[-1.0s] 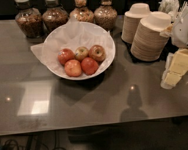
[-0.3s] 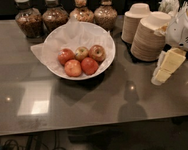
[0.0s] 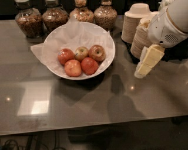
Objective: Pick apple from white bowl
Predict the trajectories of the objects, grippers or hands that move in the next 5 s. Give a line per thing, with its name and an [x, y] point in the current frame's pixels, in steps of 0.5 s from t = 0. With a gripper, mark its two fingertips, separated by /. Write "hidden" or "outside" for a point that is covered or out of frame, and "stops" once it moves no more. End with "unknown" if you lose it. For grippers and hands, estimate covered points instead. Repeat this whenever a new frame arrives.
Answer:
robot gripper with yellow fingers: [138, 76]/[138, 28] [133, 76]/[132, 27] [119, 75]/[115, 25] [112, 74]/[108, 24] [111, 73]/[106, 23] [108, 71]/[104, 24] [105, 68]/[101, 29] [102, 65]/[98, 34] [101, 64]/[97, 36] stops

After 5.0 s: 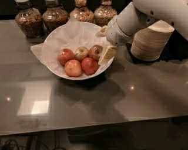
brownish-red apple: [97, 53] [97, 53] [97, 53] [97, 54] [96, 54] [96, 55] [96, 54] [97, 53] [100, 50] [101, 40] [101, 35]
yellow-green apple: [82, 54] [82, 54] [82, 54] [82, 54] [82, 53] [82, 52] [82, 52] [83, 53] [85, 54] stops
red apple with sticker: [66, 57] [66, 57] [66, 57] [66, 56] [65, 56] [66, 56] [66, 56] [67, 56] [70, 58] stops
orange-red apple: [73, 68] [73, 68] [73, 68] [72, 67] [69, 67] [68, 66] [68, 66] [70, 67] [72, 68] stops
deep red apple: [90, 66] [90, 66] [89, 66] [88, 65] [85, 65] [84, 64] [84, 64] [85, 65] [89, 66] stops
robot gripper with yellow fingers: [101, 64]/[96, 35] [101, 63]/[97, 36] [99, 64]/[95, 40] [98, 65]/[95, 41] [97, 68]/[93, 45] [96, 68]/[93, 47] [97, 68]/[94, 47] [97, 67]/[94, 46] [98, 64]/[96, 41] [100, 56]/[96, 31] [98, 51]/[94, 25]

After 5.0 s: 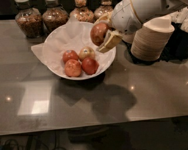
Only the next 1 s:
brownish-red apple: [101, 35] [98, 35] [90, 35]
robot gripper with yellow fingers: [98, 51]/[94, 25] [95, 51]/[91, 25] [86, 52]/[83, 25]

